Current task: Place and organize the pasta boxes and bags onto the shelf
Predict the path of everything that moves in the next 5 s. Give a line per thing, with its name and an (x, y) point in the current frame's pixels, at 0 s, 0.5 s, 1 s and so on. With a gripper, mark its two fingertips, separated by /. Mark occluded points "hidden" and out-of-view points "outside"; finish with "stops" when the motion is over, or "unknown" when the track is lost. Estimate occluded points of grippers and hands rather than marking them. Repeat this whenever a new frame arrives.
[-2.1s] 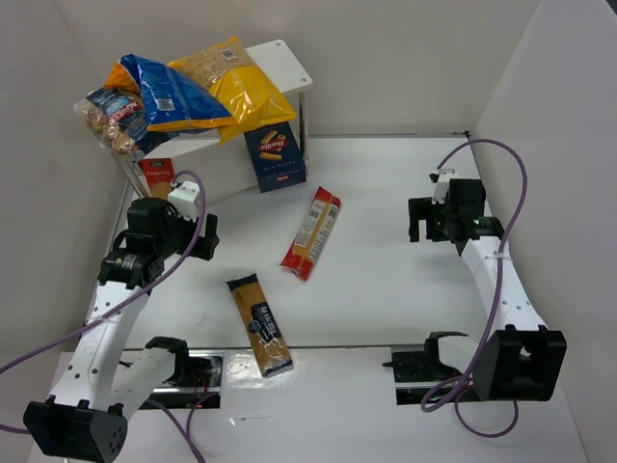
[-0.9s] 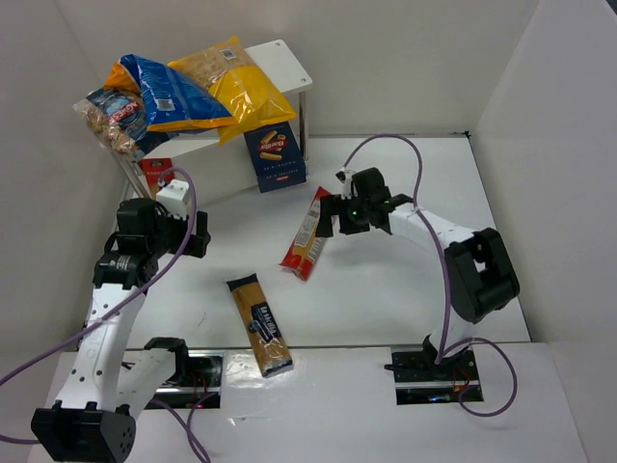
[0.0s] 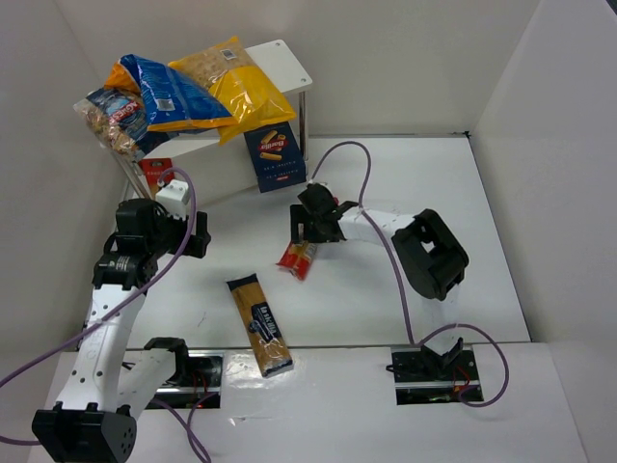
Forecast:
red spaghetti bag: (309, 233) (297, 230) (328, 241) (322, 245) (308, 247) (290, 238) (278, 242) (271, 267) stops
robot's left gripper: (176, 228)/(209, 236) (176, 228)/(209, 236) (176, 227)/(209, 236) (154, 225)/(191, 231) (137, 227)/(176, 230) (129, 229)/(170, 230) (113, 234)/(155, 231) (101, 238)/(145, 232) (105, 238)/(148, 233) (111, 236)/(153, 232) (113, 236)/(154, 232)
robot's right gripper: (294, 241)/(321, 240) (294, 236)/(301, 233) (339, 238)/(347, 233) (326, 264)/(331, 256) (310, 244)/(316, 237) (289, 237)/(295, 229) (275, 227)/(282, 221) (257, 207)/(257, 207) (281, 257)/(303, 234) (280, 277)/(302, 258) (275, 285)/(297, 267)

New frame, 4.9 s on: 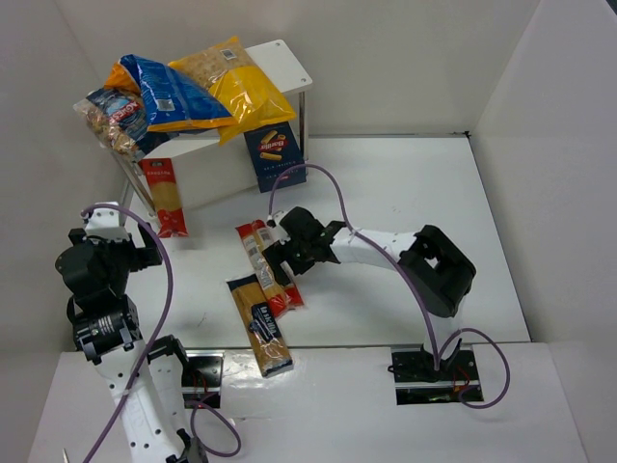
red spaghetti bag: (269, 268) (264, 270) (233, 278) (284, 247) (305, 249) (306, 252) (305, 252) (299, 253) (291, 247) (286, 252) (283, 255)
brown and black spaghetti bag: (260, 325) (256, 326) (237, 334) stops
robot's left gripper: (112, 236)/(154, 232) (113, 236)/(154, 232) (114, 235)/(155, 232) (137, 232)/(175, 237) (163, 231)/(197, 242) (161, 230)/(195, 242) (159, 230)/(194, 242) (159, 230)/(194, 242) (156, 230)/(192, 241) (145, 230)/(184, 239) (136, 231)/(175, 237)
robot's right gripper: (277, 282)/(300, 264) (266, 290)/(288, 273) (247, 286)/(248, 285) (289, 257)/(293, 253) (304, 238)/(304, 238) (296, 260)/(315, 236) (304, 280)/(322, 257) (304, 268)/(311, 260) (297, 257)/(303, 249) (285, 241)/(291, 233) (262, 220)/(274, 206)

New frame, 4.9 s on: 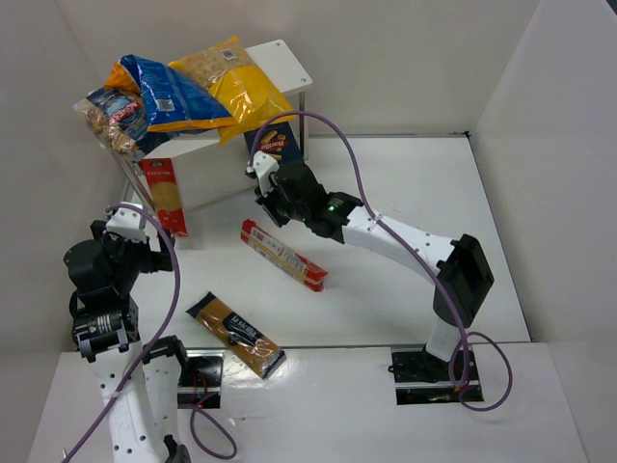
red spaghetti bag: (283, 255) (283, 255) (283, 255) (283, 255) (283, 255) (284, 255) (294, 254) (278, 252) (260, 265) stops
robot's left gripper: (133, 232)/(173, 237) (178, 230)/(206, 253) (236, 245)/(238, 278) (269, 233)/(262, 263) (269, 233)/(260, 260) (268, 228)/(258, 254) (272, 243)/(269, 251) (257, 253)/(258, 262) (243, 235)/(243, 235) (235, 240)/(252, 267) (228, 255)/(247, 280)
robot's right gripper: (265, 207)/(265, 207) (311, 230)/(332, 206) (343, 251)/(362, 229) (348, 252)/(368, 232) (349, 258)/(367, 237) (351, 255)/(370, 236) (351, 257)/(370, 237) (353, 255)/(372, 235) stops

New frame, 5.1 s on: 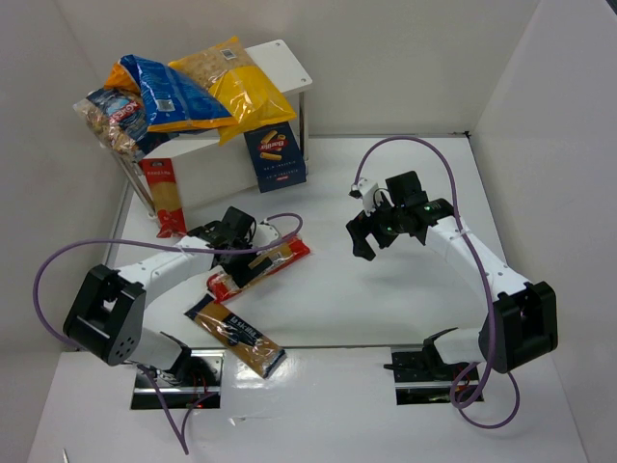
red spaghetti bag: (258, 266) (258, 267) (258, 267) (259, 259) (242, 239) (211, 222) (196, 204) (192, 202) (194, 193) stops
robot's left gripper: (229, 256)/(247, 280) (233, 259)/(250, 284) (236, 267)/(250, 291) (243, 269)/(246, 274) (229, 246)/(235, 250) (202, 235)/(209, 237) (190, 217)/(198, 217) (187, 211)/(195, 210) (188, 203)/(195, 202) (188, 200)/(195, 199) (184, 197)/(191, 196)

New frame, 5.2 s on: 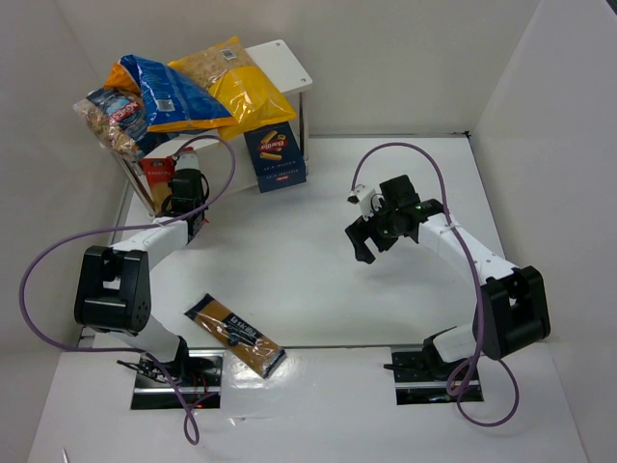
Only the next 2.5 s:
robot's left gripper: (184, 197)/(191, 196) (169, 189)/(194, 184) (177, 193)/(212, 191) (188, 220)/(219, 241) (201, 239)/(226, 265) (201, 239)/(226, 265)
robot's right gripper: (357, 258)/(377, 237) (357, 259)/(377, 239) (357, 260)/(376, 240) (358, 258)/(378, 239) (384, 233)/(415, 221) (387, 233)/(418, 223)

